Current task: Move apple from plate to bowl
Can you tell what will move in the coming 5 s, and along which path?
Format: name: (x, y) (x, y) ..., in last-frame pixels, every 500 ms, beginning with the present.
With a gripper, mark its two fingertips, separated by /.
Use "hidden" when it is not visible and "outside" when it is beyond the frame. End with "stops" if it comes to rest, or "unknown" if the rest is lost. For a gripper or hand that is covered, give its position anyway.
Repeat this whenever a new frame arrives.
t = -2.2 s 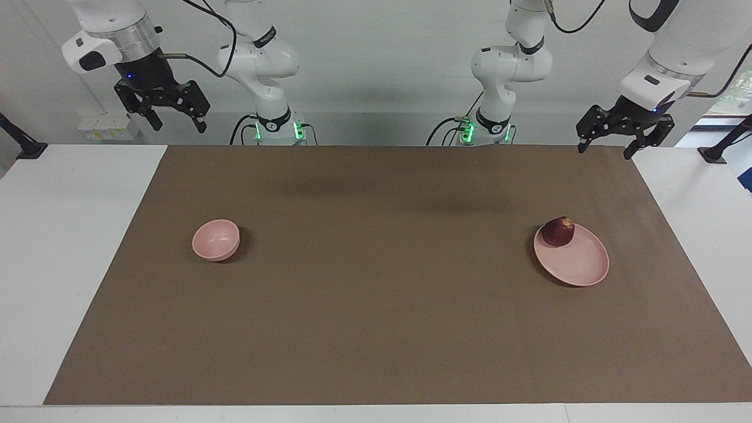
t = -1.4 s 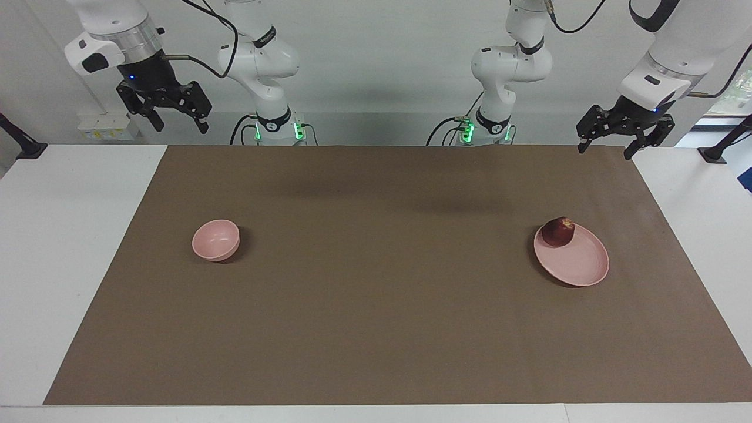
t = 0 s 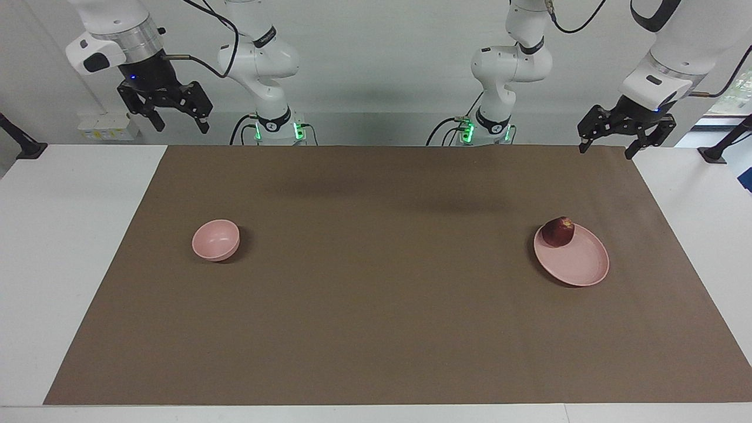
dark red apple: (558, 231) (558, 231) (558, 231) (558, 231) (558, 231) (559, 233) (562, 232) (558, 230) (506, 228) (456, 217) (414, 205)
robot's left gripper: (584, 150)/(627, 155) (582, 172)/(624, 176) (575, 206)/(614, 210) (554, 225)/(588, 229) (547, 231)/(579, 233) (550, 232)/(576, 233) (557, 232)/(580, 234) (553, 227)/(574, 230) (498, 222)/(514, 229) (442, 208)/(457, 218) (407, 193)/(424, 207)
robot's right gripper: (170, 134)/(212, 135) (190, 163)/(233, 162) (215, 184)/(256, 184) (243, 193)/(281, 193) (271, 196)/(306, 198) (277, 196)/(312, 197) (280, 196)/(314, 197) (297, 190)/(327, 194) (332, 190)/(345, 205) (381, 205)/(389, 226) (394, 211)/(400, 236)

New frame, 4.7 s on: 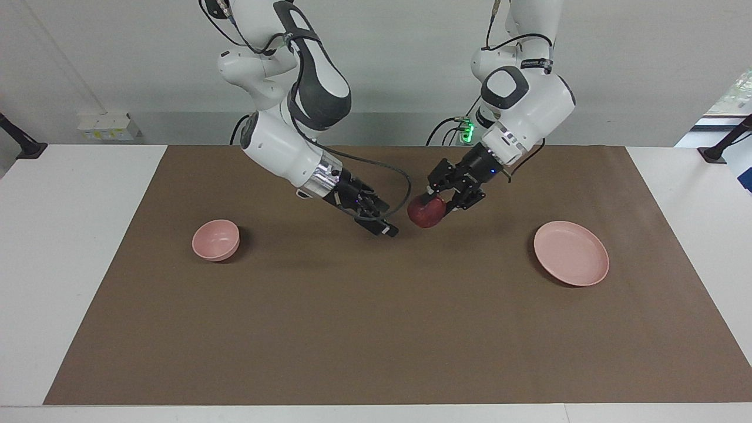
dark red apple: (427, 210) (407, 201) (407, 201) (407, 200) (407, 202) (406, 202) (383, 211) (320, 225) (253, 225) (212, 225) (212, 231)
robot's left gripper: (424, 203)/(441, 214) (403, 192)/(420, 205) (402, 190)/(420, 204) (401, 191)/(418, 204) (401, 192)/(418, 205) (398, 187)/(420, 204) (397, 186)/(422, 204) (424, 201)/(452, 217) (467, 216)/(503, 227) (512, 212)/(552, 220) (535, 181)/(579, 188)
robot's right gripper: (386, 209)/(394, 231) (395, 210)/(401, 235) (395, 195)/(402, 220) (395, 190)/(403, 214) (396, 193)/(403, 211) (396, 194)/(402, 210) (375, 204)/(383, 219) (309, 224)/(325, 234) (241, 217)/(263, 225) (195, 223)/(217, 230) (206, 230)/(227, 236)

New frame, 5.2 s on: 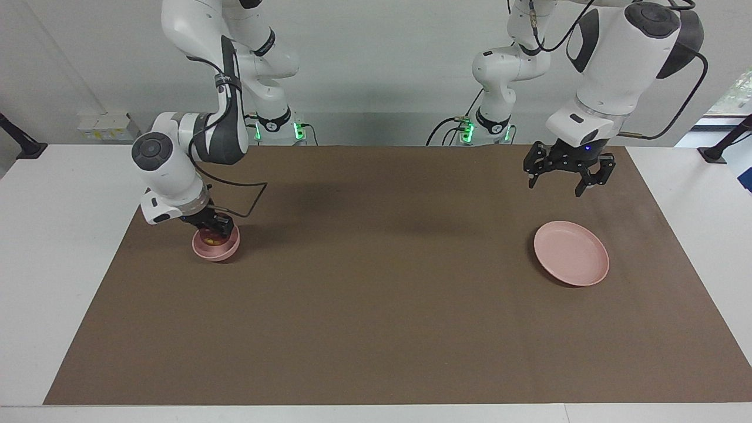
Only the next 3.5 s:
robot's left gripper: (541, 175)/(586, 182) (550, 175)/(595, 181) (550, 166)/(596, 172) (553, 155)/(598, 160) (556, 155)/(601, 159) (554, 148)/(598, 152) (562, 135)/(607, 139) (566, 130)/(610, 134)
robot's right gripper: (207, 233)/(228, 239) (202, 236)/(229, 244) (188, 206)/(225, 213) (181, 131)/(224, 136) (169, 109)/(211, 114) stops

